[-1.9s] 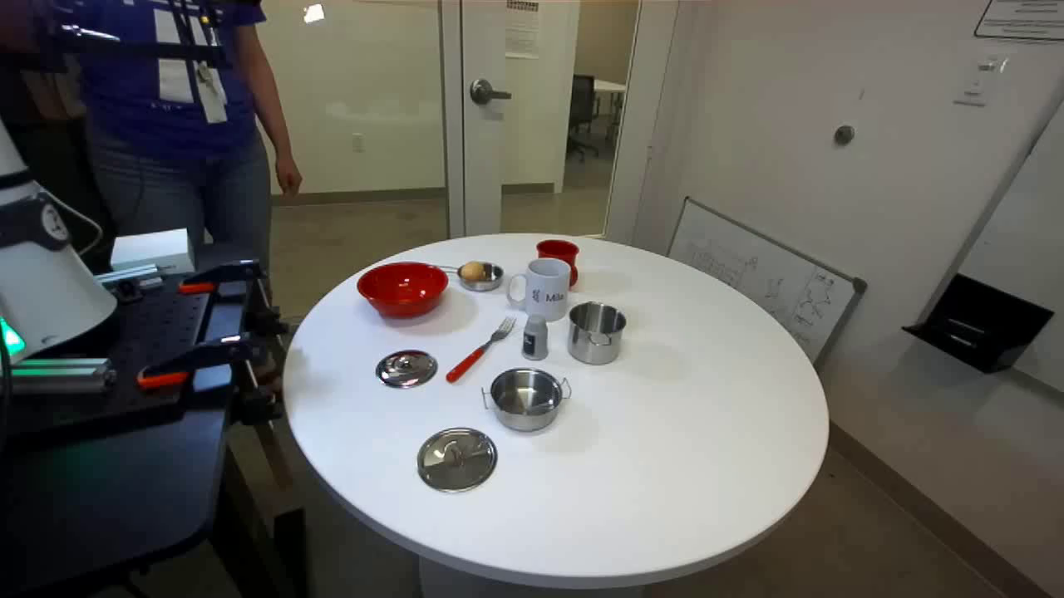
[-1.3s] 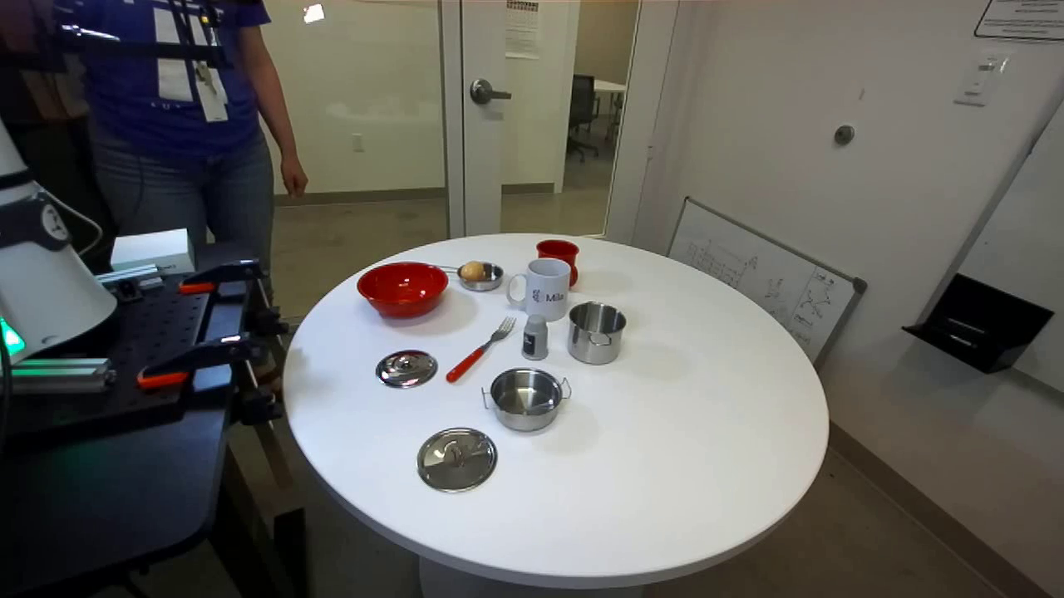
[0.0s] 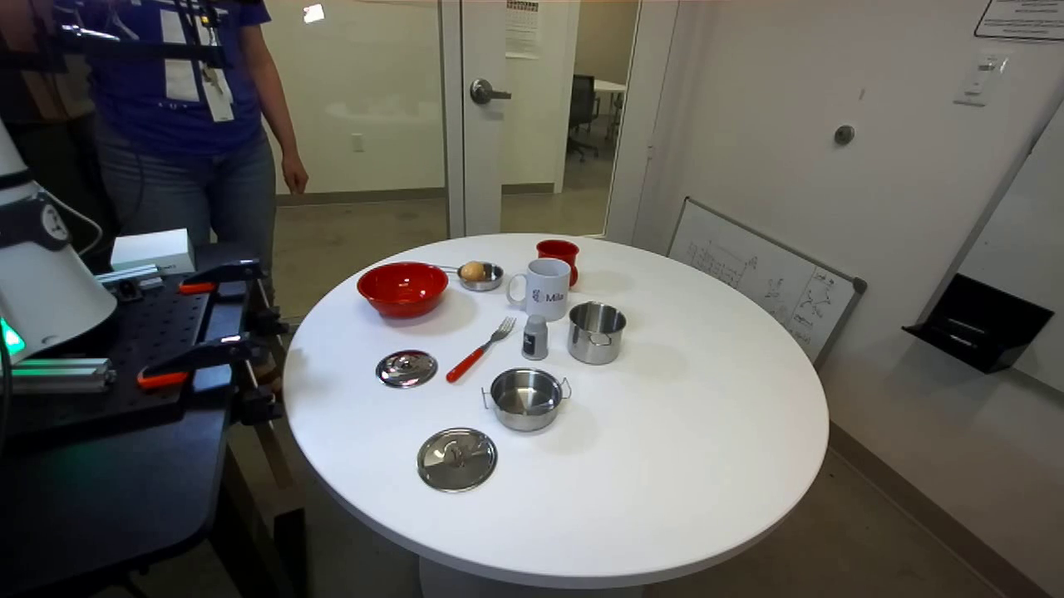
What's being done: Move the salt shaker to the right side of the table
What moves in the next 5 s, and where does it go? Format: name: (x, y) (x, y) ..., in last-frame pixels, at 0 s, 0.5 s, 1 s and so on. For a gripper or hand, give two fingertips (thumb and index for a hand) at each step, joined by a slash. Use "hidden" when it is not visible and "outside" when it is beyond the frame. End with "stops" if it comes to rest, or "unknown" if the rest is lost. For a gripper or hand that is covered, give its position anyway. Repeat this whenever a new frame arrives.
human hand on the left: outside (198, 13)/(205, 23) outside outside outside (178, 3)/(192, 7) (209, 28)/(224, 34) (223, 39)/(239, 49) (219, 49)/(235, 60) (216, 59)/(231, 71) (199, 37)/(214, 47)
gripper: outside (367, 21)/(351, 42) (436, 127)/(400, 133) (461, 203)/(415, 198) (468, 216)/(421, 209) (483, 237)/(437, 229) (528, 277)/(484, 265) (545, 291)/(503, 276) (554, 314)/(512, 297) (557, 327)/(516, 309) (544, 337)/(523, 327)

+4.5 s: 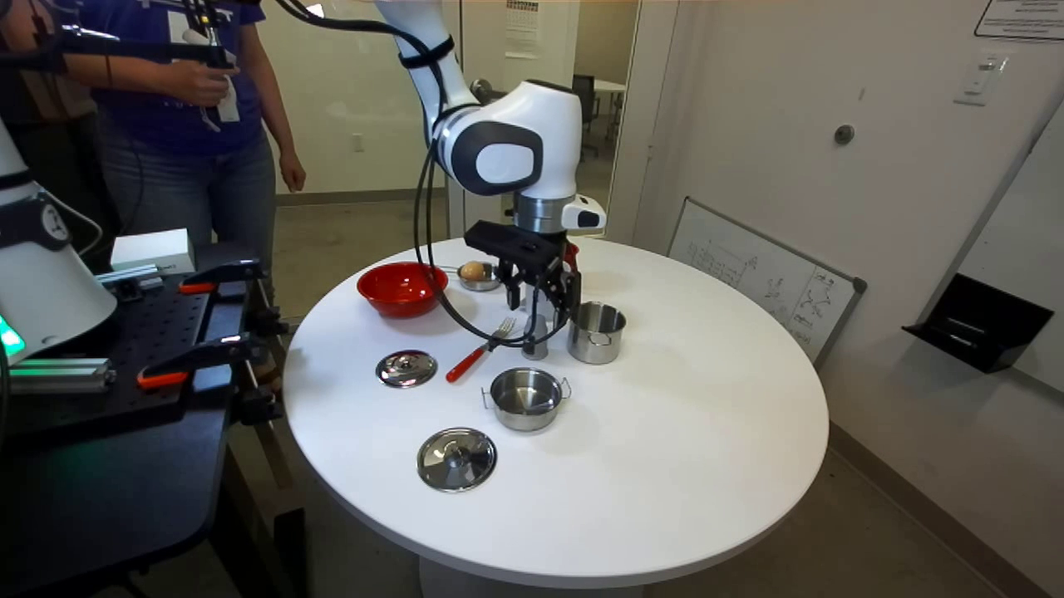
grey salt shaker: (535, 337) (539, 337) (542, 337) (560, 328) (578, 327) (592, 347) (584, 357) (574, 393) (547, 407) (527, 425) (516, 449)
human hand on the left: (216, 60)/(231, 71) (198, 36)/(212, 45) (180, 11)/(194, 19) (164, 2)/(176, 8) (138, 2)/(148, 10) (119, 4)/(127, 15) (156, 4)/(169, 13) (116, 19)/(128, 33) (109, 43)/(125, 65) (102, 56)/(119, 82) (95, 59)/(113, 86)
gripper: (557, 328)/(516, 310) (543, 337)/(524, 328) (544, 337)/(527, 328) (569, 322)/(551, 313) (581, 324)/(567, 314) (590, 346)/(585, 333) (581, 350)/(578, 336) (568, 389)/(572, 371) (537, 411)/(549, 391) (515, 428)/(531, 407) (499, 458)/(519, 437)

